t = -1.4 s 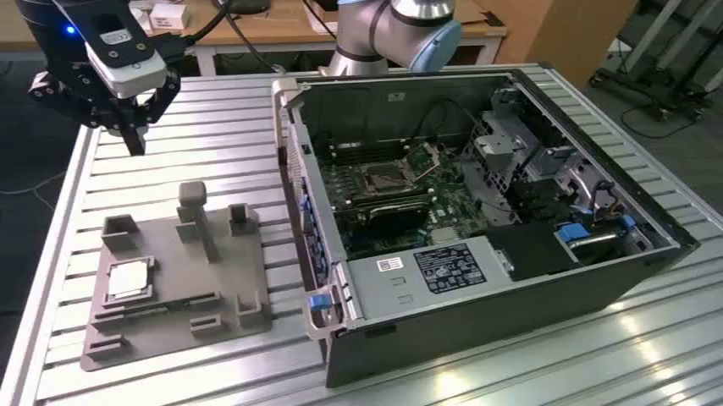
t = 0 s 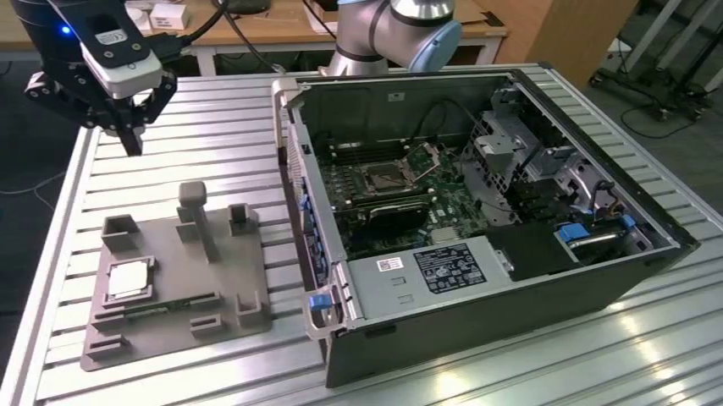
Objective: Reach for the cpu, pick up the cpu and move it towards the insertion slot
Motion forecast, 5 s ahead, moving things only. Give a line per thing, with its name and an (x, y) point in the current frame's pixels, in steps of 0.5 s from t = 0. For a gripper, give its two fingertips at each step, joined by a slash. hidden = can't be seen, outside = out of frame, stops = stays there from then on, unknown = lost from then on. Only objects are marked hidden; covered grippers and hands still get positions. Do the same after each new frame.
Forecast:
gripper: (173, 196)/(172, 196) (168, 197)/(167, 197) (163, 198)/(163, 198) (161, 198)/(161, 198) (159, 199)/(158, 199) (157, 199)/(157, 199) (156, 200)/(155, 200) (154, 200)/(153, 200) stops

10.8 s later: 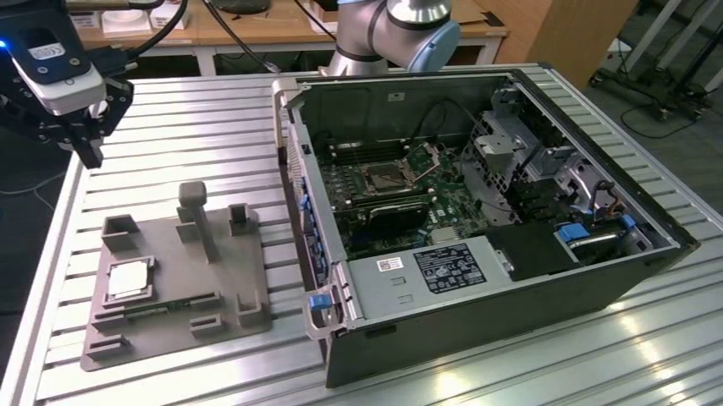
gripper: (136, 209)/(135, 209) (136, 210)/(136, 210) (136, 211)/(136, 211) (136, 213)/(136, 213) (136, 215)/(136, 215) (137, 216)/(136, 216) (137, 217)/(136, 217) (138, 220)/(137, 220) (138, 225)/(138, 225) (139, 234)/(139, 234) (140, 243)/(139, 243)

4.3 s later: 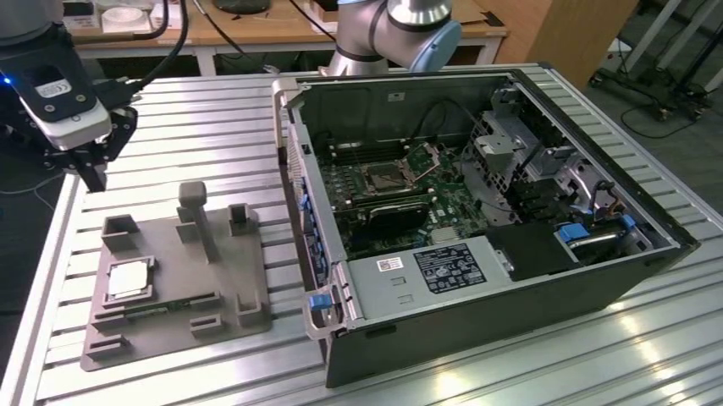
gripper: (139, 230)/(139, 230) (139, 240)/(139, 240) (140, 245)/(139, 245) (140, 246)/(139, 246) (140, 247)/(140, 247) (141, 251)/(141, 251) (141, 253)/(141, 253) (142, 253)/(141, 253) (142, 253)/(141, 253) (146, 257)/(140, 258) (158, 261)/(131, 265)

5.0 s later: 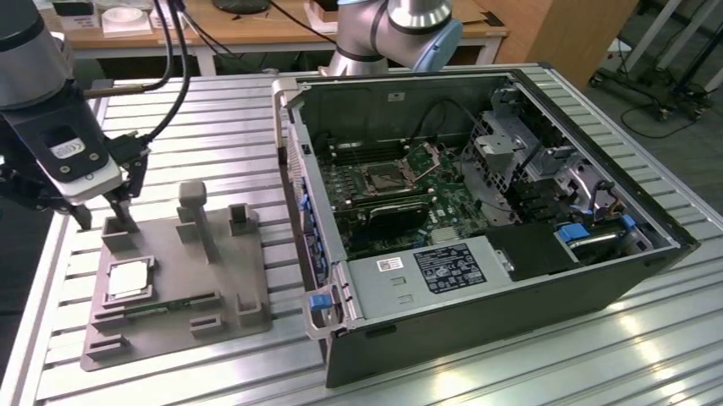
gripper: (158, 261)/(131, 265) (167, 266)/(125, 273) (172, 270)/(123, 278) (173, 275)/(125, 284) (175, 279)/(127, 288) (175, 280)/(127, 289) (175, 280)/(127, 289) (175, 280)/(128, 289) stops

